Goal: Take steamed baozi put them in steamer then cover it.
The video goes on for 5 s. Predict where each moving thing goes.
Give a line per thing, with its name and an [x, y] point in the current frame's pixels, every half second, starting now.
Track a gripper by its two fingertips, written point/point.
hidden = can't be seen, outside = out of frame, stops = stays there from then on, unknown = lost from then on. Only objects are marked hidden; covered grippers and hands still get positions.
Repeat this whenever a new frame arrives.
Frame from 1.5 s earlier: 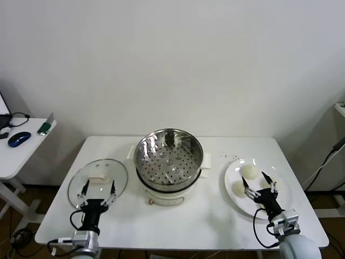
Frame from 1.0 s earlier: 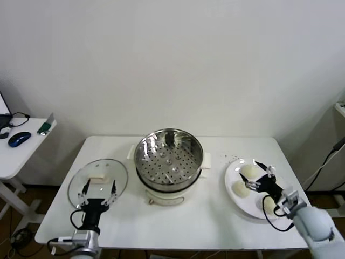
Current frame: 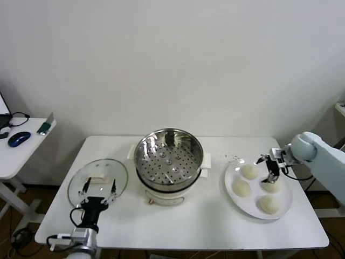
white baozi: [249, 172] [249, 171] [248, 171] [248, 170] [241, 153] [212, 131] [178, 133] [167, 143] [168, 146] stops
robot's left gripper: [91, 176]/[115, 178] [89, 175]/[113, 177] [88, 176]/[112, 178] [87, 176]/[111, 179] [89, 179]/[113, 181] [89, 183]/[113, 185] [87, 185]/[111, 187] [87, 187]/[111, 189] [86, 189]/[110, 191] [87, 188]/[111, 190] [90, 187]/[114, 189]
robot's right gripper: [257, 165]/[263, 183] [252, 164]/[259, 181] [249, 165]/[257, 181] [248, 164]/[255, 178] [236, 141]/[246, 153] [195, 126]/[210, 133] [165, 135]/[182, 136] [161, 146]/[177, 146] [162, 147]/[181, 147] [168, 133]/[187, 136] [205, 125]/[217, 141]

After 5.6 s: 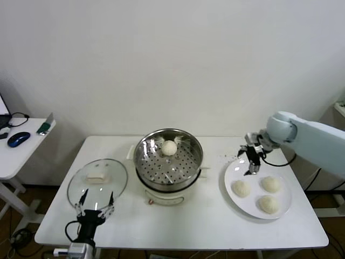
white baozi: [241, 188] [241, 188] [241, 188] [241, 186] [234, 160] [212, 147] [185, 151] [157, 154] [157, 158] [157, 161] [157, 163]
robot's left gripper: [89, 188]/[113, 190] [87, 189]/[111, 191] [86, 190]/[111, 192] [85, 191]/[110, 193] [87, 193]/[112, 195] [96, 189]/[120, 191] [97, 188]/[122, 191] [95, 185]/[120, 189] stops
robot's right gripper: [244, 163]/[249, 182] [246, 179]/[251, 197] [242, 181]/[246, 198] [242, 181]/[245, 196] [235, 151]/[237, 166] [197, 118]/[198, 133] [168, 131]/[168, 147] [160, 150]/[161, 166] [159, 152]/[160, 170] [176, 143]/[178, 161] [224, 150]/[229, 170]

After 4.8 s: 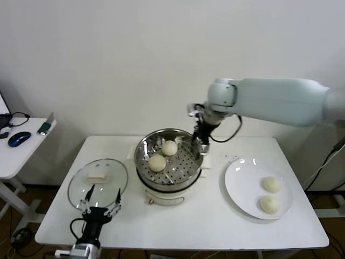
white baozi: [269, 204] [269, 204] [269, 204] [268, 203] [267, 202] [262, 192] [240, 156] [206, 146] [180, 155] [171, 171] [170, 175]
robot's left gripper: [96, 183]/[121, 187] [95, 187]/[120, 190] [97, 189]/[122, 192] [97, 191]/[122, 194] [98, 190]/[123, 193] [98, 190]/[123, 194] [96, 191]/[121, 195] [95, 194]/[120, 197] [93, 195]/[117, 198] [91, 197]/[116, 200] [91, 198]/[116, 201]
robot's right gripper: [205, 143]/[208, 162] [249, 166]/[254, 186] [269, 189]/[276, 210] [269, 194]/[276, 214] [267, 196]/[273, 212] [261, 187]/[268, 202] [233, 147]/[248, 158] [192, 136]/[210, 139] [171, 158]/[189, 158] [166, 175]/[183, 173] [163, 174]/[184, 172]

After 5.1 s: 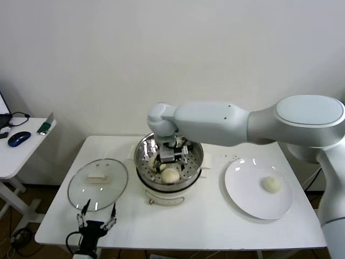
white baozi: [271, 184] [271, 184] [271, 184] [271, 184] [271, 184] [271, 184] [271, 183] [249, 151] [218, 135] [187, 137] [182, 155]
robot's left gripper: [92, 198]/[116, 201] [93, 195]/[118, 198] [92, 195]/[117, 199] [94, 195]/[119, 199] [96, 197]/[120, 201] [95, 197]/[119, 201] [96, 197]/[120, 201] [101, 195]/[125, 199] [106, 194]/[130, 198] [107, 191]/[131, 196] [106, 191]/[130, 195]
robot's right gripper: [163, 171]/[185, 170] [180, 144]/[199, 153] [235, 146]/[246, 163] [267, 171]/[275, 189] [272, 176]/[279, 193] [271, 178]/[278, 195] [272, 178]/[278, 193] [254, 149]/[257, 164] [214, 118]/[216, 133] [189, 133]/[191, 148] [186, 150]/[189, 164]

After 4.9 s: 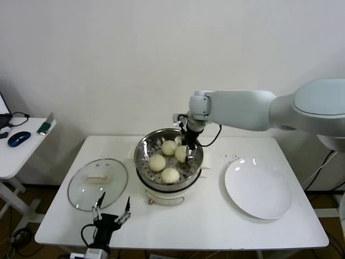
robot's left gripper: [106, 191]/[130, 195] [105, 191]/[129, 195] [105, 190]/[128, 195] [101, 189]/[125, 194] [98, 186]/[122, 190] [96, 183]/[120, 187] [86, 178]/[109, 187] [83, 172]/[95, 185] [94, 171]/[99, 184] [96, 165]/[99, 178] [95, 160]/[97, 173]
robot's right gripper: [186, 148]/[189, 162] [186, 151]/[190, 166] [186, 149]/[189, 166] [191, 134]/[193, 151] [201, 122]/[197, 141] [223, 118]/[211, 133] [239, 124]/[222, 134] [254, 148]/[236, 154] [263, 165]/[245, 169] [263, 174]/[244, 179] [260, 178]/[241, 184]

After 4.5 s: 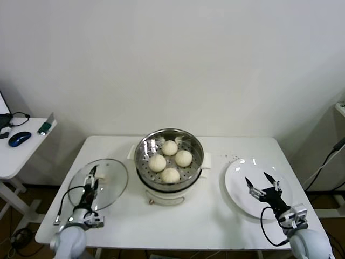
glass lid with white handle: [98, 185] [96, 184] [95, 183] [91, 181] [75, 172] [82, 158] [122, 151] [158, 151] [169, 152] [169, 154] [169, 155]
robot's left gripper: [96, 165]/[99, 178] [95, 160]/[97, 173] [97, 161]/[98, 169] [95, 163]/[96, 164] [78, 152]/[78, 154] [76, 135]/[76, 137] [119, 127]/[119, 129] [157, 128]/[157, 129] [168, 129]/[168, 131] [169, 132]/[169, 134] [169, 134]/[169, 136]
robot's right gripper: [263, 174]/[244, 179] [260, 178]/[241, 184] [257, 181]/[239, 187] [257, 181]/[239, 187] [261, 177]/[243, 183] [260, 173]/[242, 180] [259, 171]/[241, 177] [262, 171]/[244, 177] stops

